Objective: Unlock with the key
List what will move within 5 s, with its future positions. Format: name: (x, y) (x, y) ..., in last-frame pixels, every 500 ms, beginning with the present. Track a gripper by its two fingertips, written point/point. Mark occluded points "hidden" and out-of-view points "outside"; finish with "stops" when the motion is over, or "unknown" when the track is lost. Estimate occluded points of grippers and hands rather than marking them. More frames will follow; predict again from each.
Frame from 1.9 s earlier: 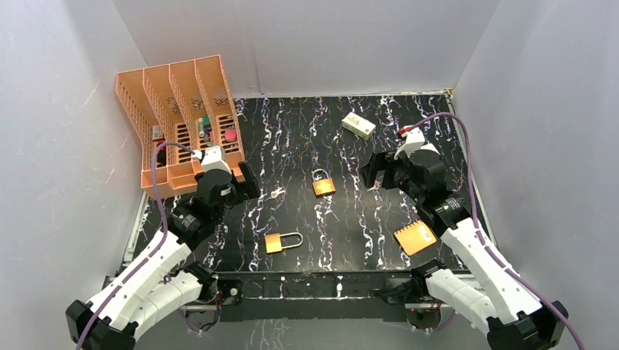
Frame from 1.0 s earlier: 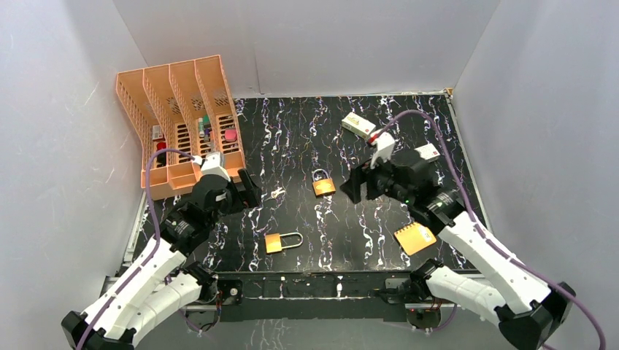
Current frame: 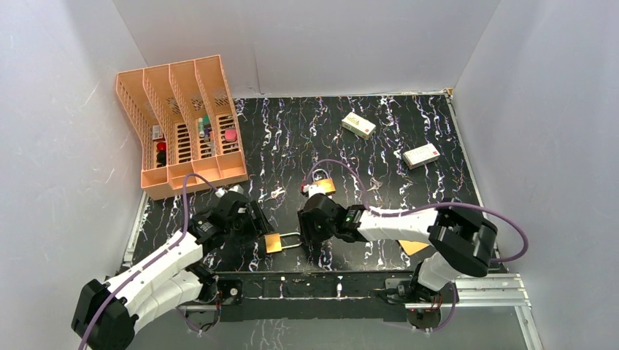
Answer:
brass padlock with long shackle: (282, 242) (282, 242) (282, 243) (300, 239) (311, 237) (310, 238) (308, 239) (307, 240) (307, 240) (307, 242) (306, 234)
robot's left gripper: (256, 239)/(273, 230) (259, 244)/(275, 236) (263, 243)/(278, 234) (263, 240)/(278, 232) (262, 233)/(278, 226) (279, 208)/(295, 207) (295, 204)/(306, 212) (303, 216)/(308, 221) (316, 222)/(319, 227) (318, 228)/(319, 230) (318, 231)/(318, 231)
robot's right gripper: (300, 239)/(311, 235) (296, 237)/(305, 234) (300, 235)/(303, 234) (317, 234)/(317, 234) (330, 227)/(330, 227) (329, 225)/(329, 225) (327, 225)/(327, 225) (325, 225)/(325, 225) stops

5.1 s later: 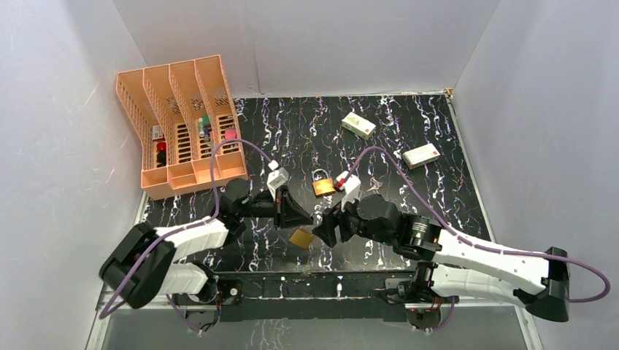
brass padlock with long shackle: (306, 232) (302, 226) (302, 224) (300, 219) (307, 209) (319, 195) (322, 192) hidden hidden hidden hidden
robot's left gripper: (313, 221)/(313, 222) (308, 213)/(307, 214) (306, 210)/(306, 212) (305, 204)/(304, 206) (285, 171)/(293, 192) (261, 180)/(284, 172) (238, 194)/(262, 184) (226, 203)/(249, 190) stops
robot's right gripper: (312, 230)/(327, 216) (304, 231)/(313, 219) (299, 217)/(304, 209) (298, 214)/(298, 213) (306, 205)/(306, 204) (325, 189)/(326, 189) (316, 205)/(316, 204) (306, 202)/(306, 202) (303, 202)/(305, 202) (297, 206)/(305, 205) (285, 213)/(310, 207)

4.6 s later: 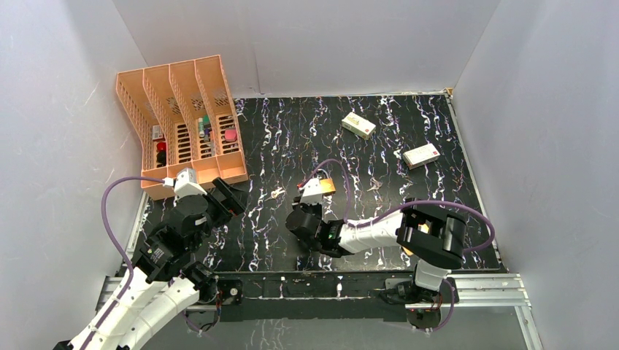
robot's left gripper: (224, 205)/(247, 191) (223, 205)/(247, 192) (230, 199)/(256, 191) (259, 199)/(285, 193) (289, 197)/(318, 196) (293, 199)/(306, 199) (299, 198)/(302, 198) (306, 198)/(308, 199) (307, 199)/(310, 201) (297, 186)/(323, 198) (251, 178)/(283, 183)
robot's right gripper: (298, 205)/(304, 204) (287, 213)/(311, 207) (284, 213)/(309, 204) (317, 208)/(344, 199) (329, 210)/(357, 202) (335, 207)/(363, 200) (336, 207)/(364, 200) (338, 210)/(366, 202) (338, 210)/(366, 203) (337, 212)/(365, 203) (347, 183)/(371, 183)

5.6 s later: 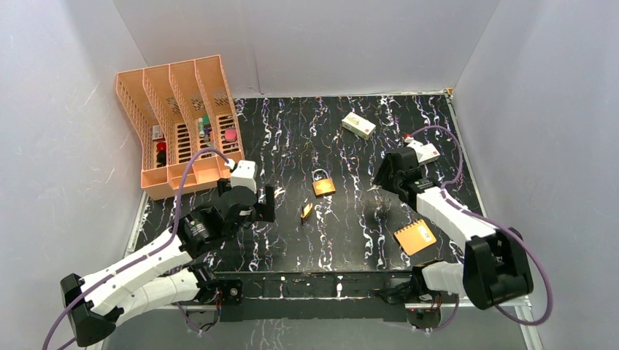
small silver keys on ring: (374, 185) (374, 185) (374, 185) (375, 182) (376, 172) (358, 159) (345, 154) (345, 154) (345, 152) stops
robot's left gripper: (242, 197)/(273, 201) (238, 200)/(270, 203) (239, 199)/(270, 203) (240, 199)/(271, 202) (240, 199)/(271, 203) (242, 195)/(273, 198) (268, 164)/(295, 173) (265, 164)/(291, 174) (263, 177)/(291, 186) (317, 166)/(334, 190) (336, 162)/(346, 179)
robot's right gripper: (375, 177)/(389, 183) (371, 172)/(379, 176) (372, 175)/(383, 180) (376, 177)/(383, 181) (381, 180)/(381, 180) (373, 162)/(373, 162) (349, 150)/(349, 150) (348, 148)/(348, 148) (348, 154)/(348, 154) (346, 148)/(346, 148) (346, 148)/(346, 148)

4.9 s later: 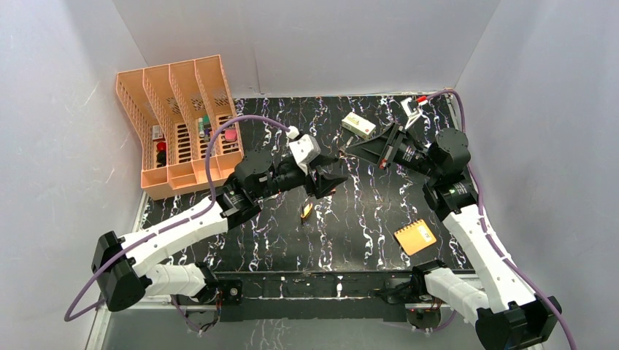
small silver keys on ring: (344, 149) (344, 150) (344, 151) (343, 150) (344, 149) (338, 151) (327, 154) (309, 154) (311, 140) (320, 139) (319, 135)
robot's left gripper: (339, 161)/(348, 177) (345, 157)/(349, 164) (344, 160)/(348, 168) (345, 164)/(348, 169) (348, 167)/(349, 168) (346, 164)/(346, 165) (311, 146)/(312, 147) (299, 137)/(299, 139) (308, 124)/(307, 125) (315, 123)/(315, 124) (314, 122)/(314, 123)
robot's right gripper: (346, 148)/(346, 148) (346, 148)/(346, 148) (346, 148)/(346, 148) (346, 147)/(346, 147) (346, 148)/(346, 148) (347, 150)/(349, 150) (355, 143)/(370, 139) (342, 146)/(355, 147) (334, 131)/(338, 133) (330, 128)/(334, 131) (319, 130)/(322, 131)

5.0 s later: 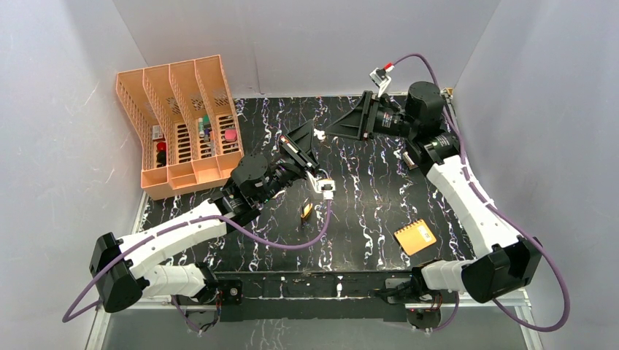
small silver keys on ring: (319, 135) (318, 135) (317, 134) (316, 133) (324, 140) (347, 159) (367, 176) stops
robot's left gripper: (314, 122)/(314, 123) (314, 122)/(314, 123) (314, 122)/(314, 123) (314, 121)/(314, 122) (314, 120)/(314, 121) (299, 108)/(306, 131) (276, 145)/(307, 162) (284, 211)/(309, 216) (287, 207)/(307, 218) (296, 208)/(308, 217) (305, 211)/(308, 213)
robot's right gripper: (325, 129)/(329, 131) (318, 131)/(320, 131) (319, 132)/(319, 132) (317, 135)/(317, 135) (315, 136)/(315, 137) (323, 138)/(323, 138) (364, 157)/(364, 157) (367, 177)/(367, 177) stops

